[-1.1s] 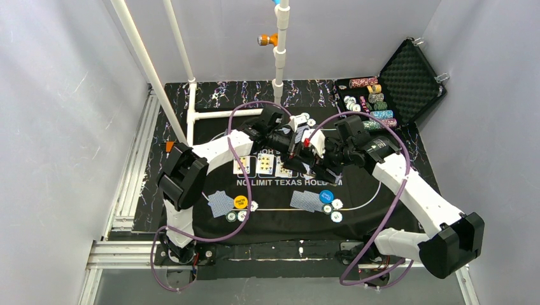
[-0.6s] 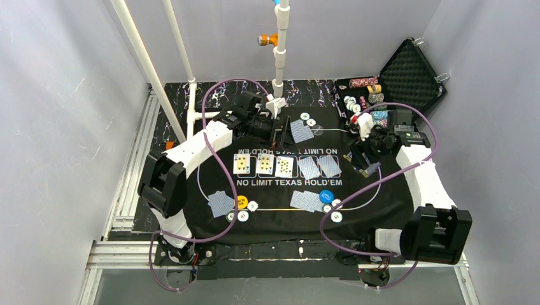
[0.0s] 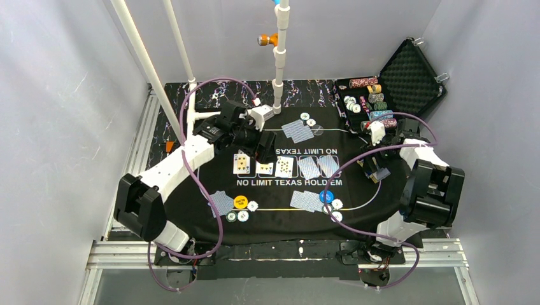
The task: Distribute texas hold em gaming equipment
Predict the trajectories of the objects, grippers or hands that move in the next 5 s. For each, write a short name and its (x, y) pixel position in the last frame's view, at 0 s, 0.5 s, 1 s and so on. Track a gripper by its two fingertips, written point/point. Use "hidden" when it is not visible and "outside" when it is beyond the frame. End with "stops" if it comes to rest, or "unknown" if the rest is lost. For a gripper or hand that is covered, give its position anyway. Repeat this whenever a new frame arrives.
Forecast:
black triangular marker: hidden hidden hidden (228, 136) (228, 136) (239, 142) (258, 172) (270, 186) stops
left gripper: (264, 163)/(275, 159) (246, 159)/(257, 155) (237, 147)/(252, 133) (231, 140)/(245, 126) (228, 137)/(238, 129) (235, 144)/(244, 138) (254, 174)/(264, 170) (265, 186)/(277, 182) (267, 193)/(285, 188) (257, 188)/(274, 179) (241, 178)/(256, 165)
right gripper: (365, 173)/(377, 167) (365, 173)/(377, 167) (358, 162)/(372, 157) (353, 157)/(365, 154) (349, 158)/(361, 157) (347, 159)/(359, 157) (346, 160)/(358, 158) (346, 161)/(358, 159) (346, 162)/(358, 160) (342, 163)/(354, 162) (336, 164)/(348, 164)

